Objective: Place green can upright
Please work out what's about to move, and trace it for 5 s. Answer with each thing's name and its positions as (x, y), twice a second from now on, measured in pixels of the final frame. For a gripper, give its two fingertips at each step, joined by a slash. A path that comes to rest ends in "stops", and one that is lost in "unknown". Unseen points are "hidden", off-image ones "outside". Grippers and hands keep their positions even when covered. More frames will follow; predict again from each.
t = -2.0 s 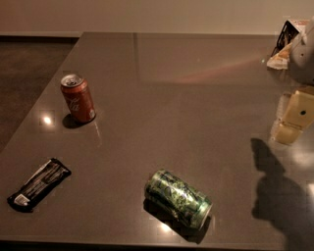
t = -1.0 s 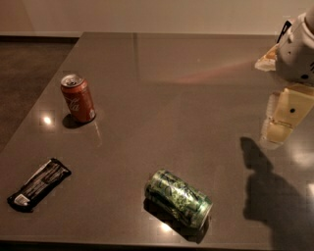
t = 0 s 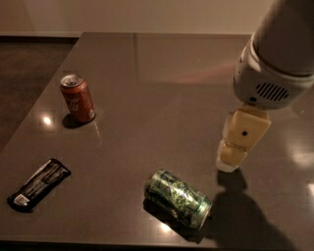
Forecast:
green can: (178, 199) (178, 199) (178, 199) (178, 199) (178, 199) (178, 199) (178, 199) (178, 199) (177, 195) (176, 189) (174, 177)
robot gripper: (225, 169)/(227, 136) (210, 183)/(214, 149) (201, 190)/(205, 155) (192, 198)/(198, 161) (181, 212)/(189, 172) (175, 223)/(184, 182) (179, 229)/(186, 187) (175, 237)/(186, 189) (177, 231)/(186, 185) (181, 220)/(186, 179) (184, 203)/(186, 166)

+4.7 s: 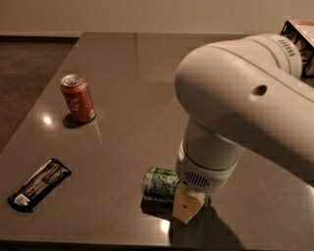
green can: (175, 187) (174, 172) (173, 157) (170, 145) (168, 143) (166, 136) (167, 128) (166, 120) (171, 114) (181, 107) (191, 102)
robot gripper: (183, 216)/(186, 176) (185, 196)/(186, 161) (187, 177)/(186, 145) (186, 163)/(185, 133) (185, 160)/(183, 130) (185, 152)/(180, 121) (188, 142)/(179, 112) (190, 133)/(178, 103) (195, 126)/(182, 97) (204, 119)/(189, 90) (212, 112)/(196, 83)

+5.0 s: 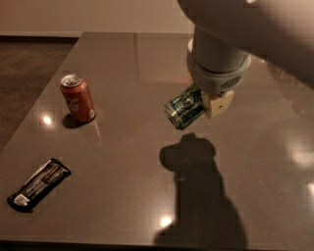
green can: (191, 102) (193, 100) (191, 98) (190, 97) (192, 95) (197, 94) (201, 86) (204, 75) (207, 67) (209, 59) (202, 67)
robot gripper: (212, 112)/(196, 83) (212, 106)/(191, 80) (210, 100)/(185, 76) (209, 98)/(183, 74) (211, 94)/(185, 74) (215, 89)/(190, 75) (218, 79)/(193, 66) (221, 67)/(196, 54) (223, 58)/(197, 47) (224, 51)/(197, 40) (217, 58)/(189, 49)

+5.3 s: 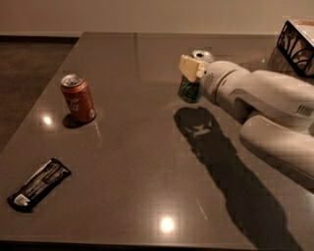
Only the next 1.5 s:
green can: (195, 76) (189, 87) (184, 96) (181, 96)
robot gripper: (210, 68)/(182, 60) (204, 78)/(176, 72) (200, 85)/(170, 82) (200, 84)/(165, 83)

